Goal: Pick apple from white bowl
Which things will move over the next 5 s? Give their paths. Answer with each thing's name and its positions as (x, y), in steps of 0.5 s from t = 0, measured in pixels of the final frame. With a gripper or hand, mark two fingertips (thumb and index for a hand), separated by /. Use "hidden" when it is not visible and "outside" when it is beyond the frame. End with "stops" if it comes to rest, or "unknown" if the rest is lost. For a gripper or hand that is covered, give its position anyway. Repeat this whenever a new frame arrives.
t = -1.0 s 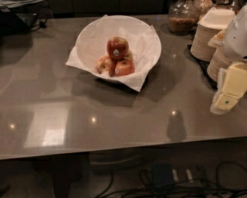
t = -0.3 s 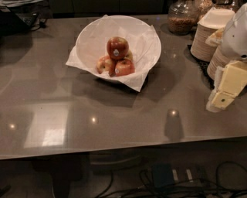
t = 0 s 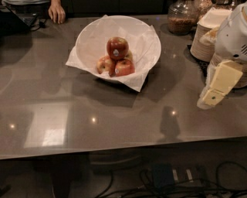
robot gripper: (201, 106)/(202, 41) (175, 94)/(181, 32) (150, 81)/(159, 24) (145, 80)/(154, 24) (139, 79)/(149, 23) (128, 71)/(142, 20) (120, 66)/(135, 22) (114, 64)/(129, 26) (108, 63)/(123, 31) (107, 63)/(120, 33) (107, 61)/(118, 34)
human hand on the left: outside outside (19, 9)/(15, 11) (17, 8)/(13, 10) (14, 6)/(11, 9) (16, 6)/(14, 9) (16, 6)/(13, 9) (15, 6)/(13, 10) (17, 5)/(15, 11) stops
human hand on the right: (51, 19)/(55, 22) (50, 26)/(54, 29) (49, 24)/(52, 27) stops

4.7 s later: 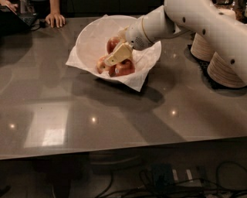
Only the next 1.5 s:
robot gripper: (107, 63)/(119, 34) (107, 60)/(118, 34) (108, 58)/(117, 35) (108, 56)/(116, 35)

